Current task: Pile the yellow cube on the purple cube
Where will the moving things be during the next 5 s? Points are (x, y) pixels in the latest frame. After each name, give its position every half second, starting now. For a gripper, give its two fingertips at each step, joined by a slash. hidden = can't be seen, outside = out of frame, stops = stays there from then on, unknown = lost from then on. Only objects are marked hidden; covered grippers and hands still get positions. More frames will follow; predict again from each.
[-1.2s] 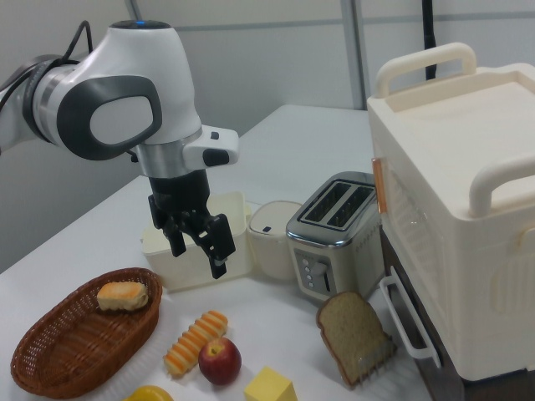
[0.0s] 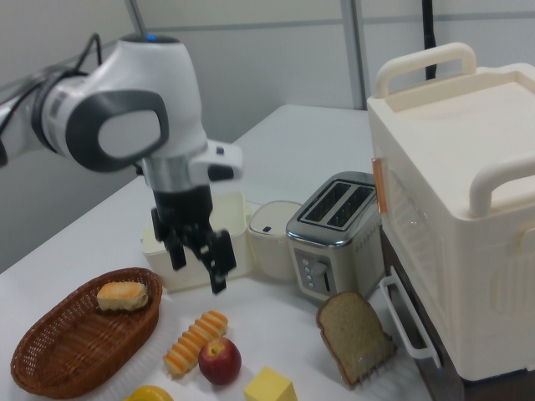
yellow cube: (271, 392) (271, 392) (271, 392) (271, 392) (271, 392) (271, 392) (271, 392) (271, 392) (271, 392) (282, 394) (300, 396)
gripper: (219, 293)/(183, 271) (258, 348)/(224, 325) (271, 376)/(235, 356) (288, 392)/(252, 373) (295, 397)/(259, 379) (296, 395)/(259, 378) (293, 390)/(257, 373) (290, 393)/(255, 375) outside/(256, 387) outside/(263, 388) outside/(301, 393)

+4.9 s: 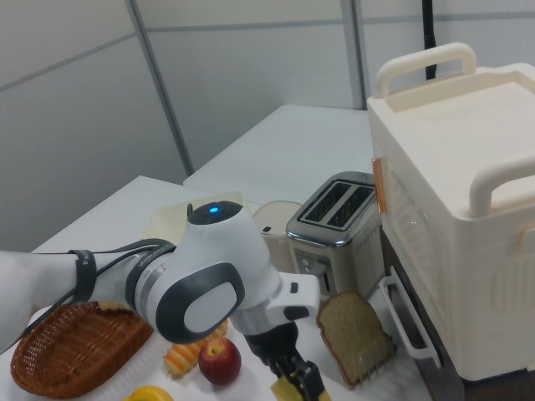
gripper: outside/(291, 387) outside outside outside outside outside outside outside (282, 354)/(252, 322) (229, 286)/(200, 260) (230, 281)/(199, 257)

